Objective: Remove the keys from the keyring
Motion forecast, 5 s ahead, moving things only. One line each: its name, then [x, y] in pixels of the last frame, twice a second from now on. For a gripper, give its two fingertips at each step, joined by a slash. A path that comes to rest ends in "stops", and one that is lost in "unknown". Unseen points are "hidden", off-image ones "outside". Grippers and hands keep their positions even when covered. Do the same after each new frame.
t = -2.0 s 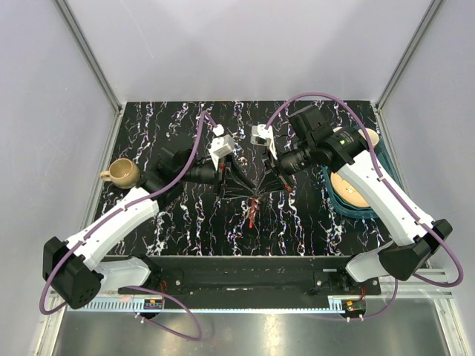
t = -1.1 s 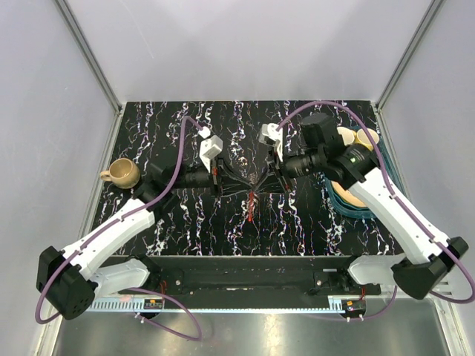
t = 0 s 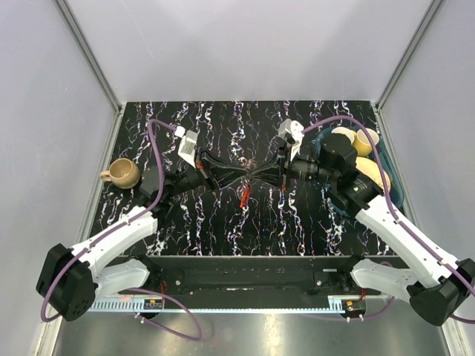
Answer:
keyring holder with red handle: [246, 190] [246, 187] [245, 187] [247, 195] [249, 205] [250, 210] [248, 214] [247, 217] [245, 214] [242, 206] [239, 198]
small metal keys: [251, 175] [249, 171] [247, 174] [252, 183] [256, 197] [257, 203] [257, 204] [256, 206] [255, 202] [252, 194] [250, 186]
robot's left gripper: [249, 170]/[249, 170] [247, 169]/[247, 169] [246, 169]/[246, 169] [247, 169]/[247, 175] [238, 181]/[240, 193] [245, 191]/[245, 199] [249, 192]/[249, 198] [252, 197]/[251, 201] [251, 200]/[251, 200] [247, 188]/[247, 188] [244, 178]/[244, 178]
robot's right gripper: [250, 174]/[250, 173] [249, 171]/[250, 169] [246, 172]/[246, 172] [250, 180]/[250, 180] [253, 197]/[253, 197] [254, 204]/[254, 204] [252, 204]/[252, 204] [252, 204]/[252, 204] [251, 204]/[251, 204] [250, 191]/[250, 191] [249, 185]/[249, 185]

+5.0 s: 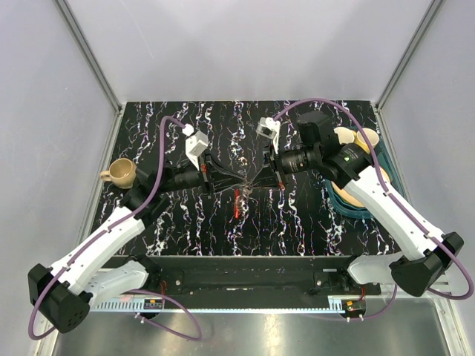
keyring holder with red handle: [240, 199] [236, 193] [241, 190] [241, 192] [237, 196] [238, 197] [231, 194] [239, 194] [247, 205] [246, 210] [243, 213]
small metal keys: [250, 186] [247, 182] [245, 176] [243, 176] [242, 178] [240, 178] [239, 180] [246, 187] [252, 195] [251, 198] [249, 200]
robot's left gripper: [245, 179]/[245, 179] [242, 173]/[242, 173] [238, 170]/[238, 170] [236, 174]/[236, 174] [235, 175]/[235, 175] [237, 174]/[237, 174] [238, 172]/[238, 172] [230, 162]/[232, 168] [235, 171]/[236, 182] [243, 182]/[243, 190] [246, 188]/[246, 194]
robot's right gripper: [249, 185]/[249, 185] [245, 181]/[245, 181] [242, 176]/[243, 174] [247, 169]/[249, 165] [243, 176]/[243, 172] [238, 177]/[238, 175] [238, 179]/[238, 179] [244, 186]/[244, 186] [250, 197]/[250, 197] [248, 202]/[248, 202] [247, 201]/[247, 201]

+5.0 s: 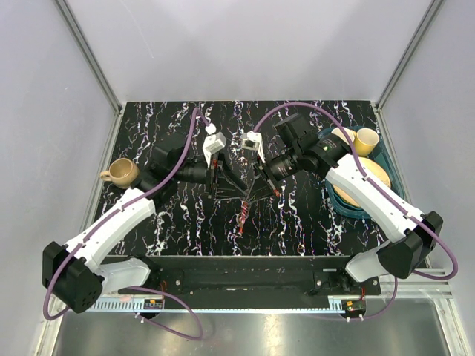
keyring holder with red handle: [243, 213] [241, 216] [238, 217] [238, 204] [236, 193] [233, 189] [230, 184] [222, 181] [215, 177] [210, 176] [207, 170]
small metal keys: [249, 200] [249, 200] [248, 198] [249, 192] [247, 184] [244, 182] [243, 180] [246, 173] [250, 166] [258, 167] [264, 164]
robot's left gripper: [246, 188]/[246, 194] [247, 196]/[247, 196] [246, 195]/[246, 195] [245, 182]/[245, 182] [241, 174]/[241, 174] [237, 169]/[237, 169] [234, 166]/[234, 166] [231, 165]/[231, 165] [217, 161]/[217, 161] [205, 160]/[205, 160] [198, 159]/[198, 159]
robot's right gripper: [247, 201]/[247, 201] [247, 202]/[247, 202] [246, 200]/[246, 200] [247, 193]/[247, 192] [246, 185]/[246, 185] [241, 181]/[241, 181] [239, 182]/[239, 182] [241, 182]/[241, 182] [253, 170]/[253, 170] [264, 162]/[264, 162] [265, 159]/[274, 160]

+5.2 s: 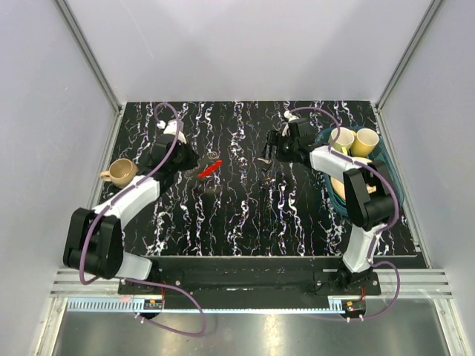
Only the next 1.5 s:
robot's left gripper: [198, 156]/[198, 156] [201, 160]/[203, 160] [191, 149]/[211, 150] [196, 171]/[211, 184]
robot's right gripper: [262, 156]/[280, 158] [270, 145]/[290, 145] [282, 163]/[302, 164] [290, 177]/[310, 177]

